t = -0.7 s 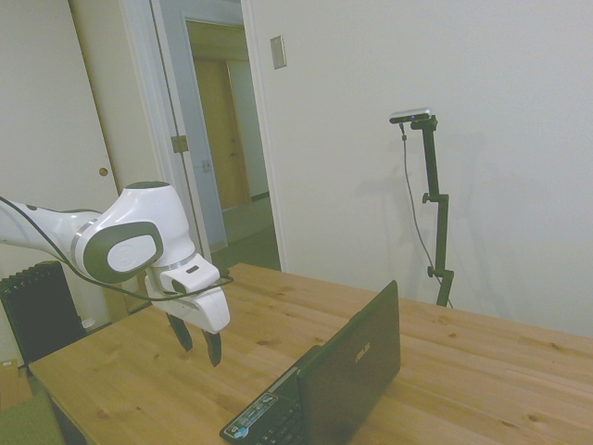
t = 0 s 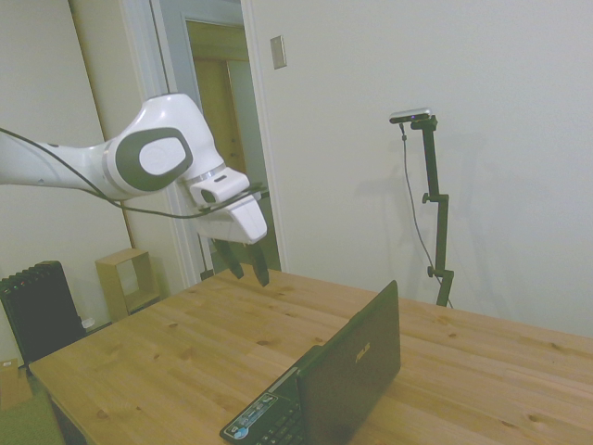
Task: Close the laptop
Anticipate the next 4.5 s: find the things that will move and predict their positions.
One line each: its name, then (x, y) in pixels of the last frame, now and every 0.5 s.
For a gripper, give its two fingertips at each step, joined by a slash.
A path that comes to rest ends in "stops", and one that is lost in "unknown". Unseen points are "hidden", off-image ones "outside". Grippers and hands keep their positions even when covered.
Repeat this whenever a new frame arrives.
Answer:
black laptop: (329, 387) (329, 387) (329, 387) (329, 387) (329, 387) (329, 387) (329, 387) (329, 387) (322, 382) (308, 389)
gripper: (265, 281)/(242, 275) (321, 281)/(294, 267) (404, 330)/(368, 307) (415, 364)/(377, 334) (421, 379)/(382, 346) (416, 375)/(387, 350) (404, 366)/(395, 358) (386, 349)/(385, 349) (346, 331)/(346, 331) (302, 363)/(302, 363)

